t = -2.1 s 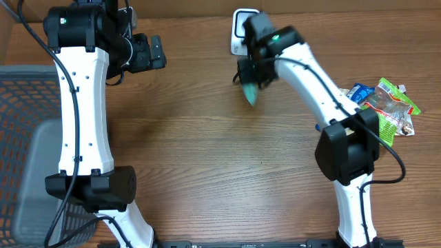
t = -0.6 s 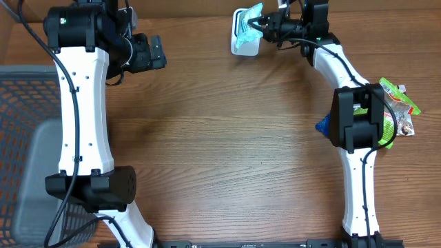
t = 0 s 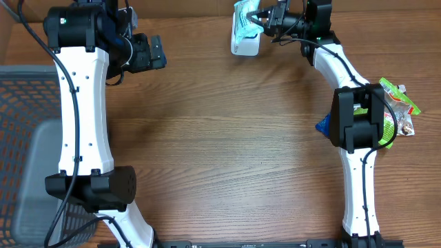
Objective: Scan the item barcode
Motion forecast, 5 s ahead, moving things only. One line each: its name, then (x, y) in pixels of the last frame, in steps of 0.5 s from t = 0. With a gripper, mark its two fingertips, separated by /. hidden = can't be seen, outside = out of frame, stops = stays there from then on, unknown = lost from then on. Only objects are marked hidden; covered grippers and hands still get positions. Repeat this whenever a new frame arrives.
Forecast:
light teal packet: (247, 20) (246, 20) (245, 16) (238, 21) (266, 50) (313, 72) (349, 102) (341, 143) (339, 154) stops
robot's right gripper: (248, 18)/(248, 18) (249, 16)/(249, 16) (247, 2)/(246, 2) (243, 19)/(243, 19) (263, 54)/(263, 54) (320, 64)/(321, 64) (351, 91)/(352, 91) (341, 96)/(363, 103) (350, 100)/(380, 109) (350, 143)/(397, 151) (358, 119)/(405, 129)

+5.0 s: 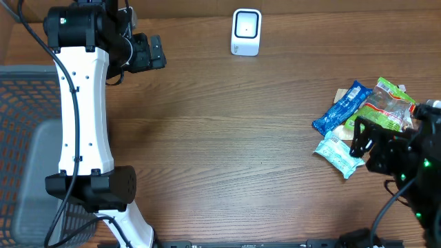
robot's left gripper: (125, 70)/(163, 62) (125, 70)/(163, 62) (125, 70)/(163, 62) (125, 70)/(163, 62) (125, 70)/(163, 62) (141, 75)/(180, 70) (119, 90)/(159, 85) (110, 119)/(153, 119) (119, 140)/(158, 139) (125, 145)/(162, 145) (125, 145)/(162, 145)
robot's right gripper: (358, 119)/(405, 129) (331, 128)/(372, 124) (322, 143)/(358, 137) stops

